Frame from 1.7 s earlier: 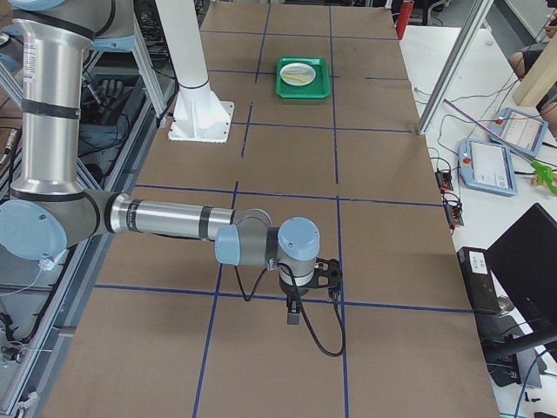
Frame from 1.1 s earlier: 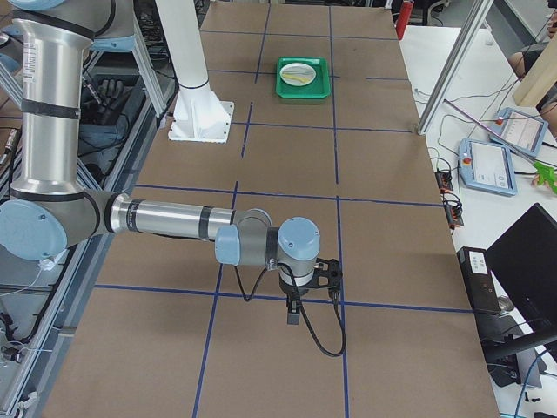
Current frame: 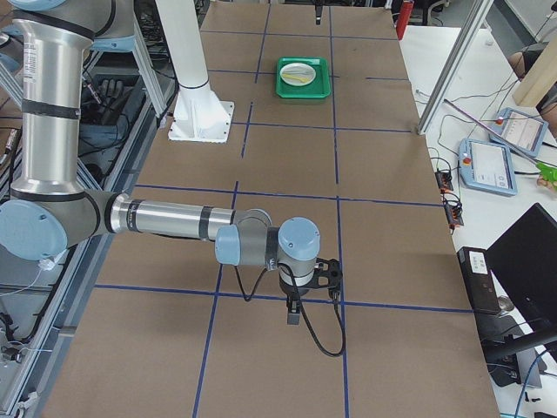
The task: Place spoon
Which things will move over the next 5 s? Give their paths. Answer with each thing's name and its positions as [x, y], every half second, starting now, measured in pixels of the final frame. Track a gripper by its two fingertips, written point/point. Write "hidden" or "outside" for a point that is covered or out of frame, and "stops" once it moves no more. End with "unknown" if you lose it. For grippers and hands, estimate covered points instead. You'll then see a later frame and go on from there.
right gripper: [318, 24]/[318, 22] [312, 48]/[312, 45] [307, 72]/[307, 68] [302, 77]/[302, 74] [300, 80]/[300, 76] [299, 80]/[299, 77] [298, 81]/[298, 77] [298, 81]/[298, 77] [298, 80]/[298, 77] [298, 78]/[298, 76] [299, 74]/[299, 73]

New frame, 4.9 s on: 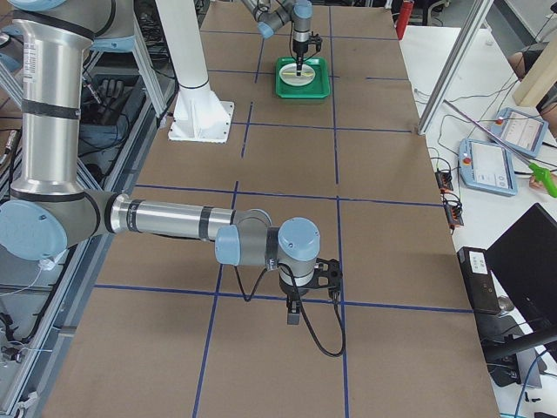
yellow plastic spoon: [299, 74] [302, 72] [305, 69] [307, 69] [304, 80] [302, 84] [300, 89] stops
right gripper: [298, 75]/[298, 73] [301, 73]/[301, 71] [304, 71]/[304, 69] [306, 71]/[306, 69] [304, 82]/[304, 80] [302, 86]/[302, 84] [300, 90]/[300, 87] [302, 86]/[302, 84] [314, 64]/[314, 62] [326, 43]/[326, 40] [332, 31]/[332, 29]

